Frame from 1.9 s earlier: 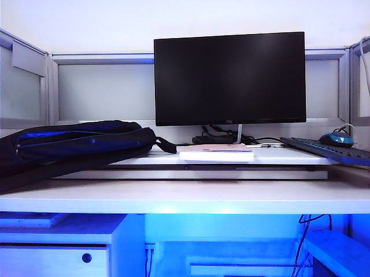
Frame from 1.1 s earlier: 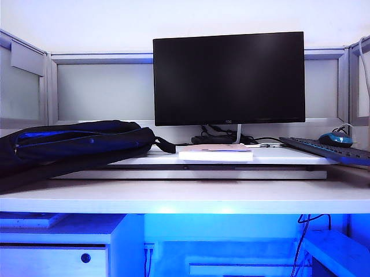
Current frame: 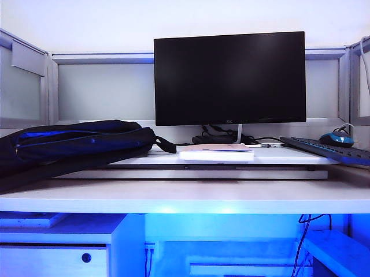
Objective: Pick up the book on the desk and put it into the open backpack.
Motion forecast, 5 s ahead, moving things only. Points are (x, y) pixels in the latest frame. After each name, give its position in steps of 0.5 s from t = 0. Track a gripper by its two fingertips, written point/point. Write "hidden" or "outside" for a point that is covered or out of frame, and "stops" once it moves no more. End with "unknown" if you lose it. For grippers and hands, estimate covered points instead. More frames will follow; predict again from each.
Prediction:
pink-covered book: (216, 152) (216, 152) (216, 152) (216, 152) (216, 152) (215, 150) (214, 150) (214, 150) (213, 145) (207, 110) (184, 100)
black backpack with blue lining: (71, 149) (71, 149) (71, 149) (71, 149) (71, 149) (71, 149) (71, 149) (71, 149) (71, 149) (74, 145) (88, 137)
robot's left gripper: outside (54, 90)/(57, 46) (67, 118)/(72, 77) (66, 135)/(73, 96) (71, 136)/(78, 98) (71, 147)/(80, 110) (73, 128)/(80, 91) (80, 137)/(87, 101) (75, 142)/(83, 109) (107, 118)/(107, 116) (121, 92)/(121, 91)
robot's right gripper: outside (288, 10)/(301, 55) (272, 90)/(280, 130) (237, 122)/(245, 158) (239, 141)/(248, 175) (241, 147)/(242, 152) (241, 148)/(242, 152) (241, 147)/(242, 152) (239, 135)/(240, 140) (230, 101)/(230, 106) (201, 83)/(202, 88)

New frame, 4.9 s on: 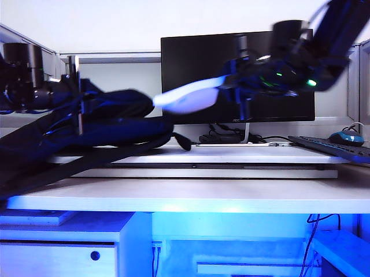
pink-covered book: (190, 97) (167, 110) (151, 136) (139, 146) (133, 147) stops
black backpack with blue lining: (81, 138) (107, 133) (116, 134) (107, 139) (101, 141) stops
robot's left gripper: (115, 98)/(115, 96) (146, 78)/(145, 77) (166, 87)/(164, 69) (166, 117)/(173, 82) (177, 71)/(181, 35) (126, 1)/outside outside outside outside outside outside
robot's right gripper: (214, 77)/(215, 82) (187, 91)/(188, 96) (180, 94)/(187, 114) (203, 110)/(222, 130) (236, 90)/(263, 100) outside outside outside outside outside outside

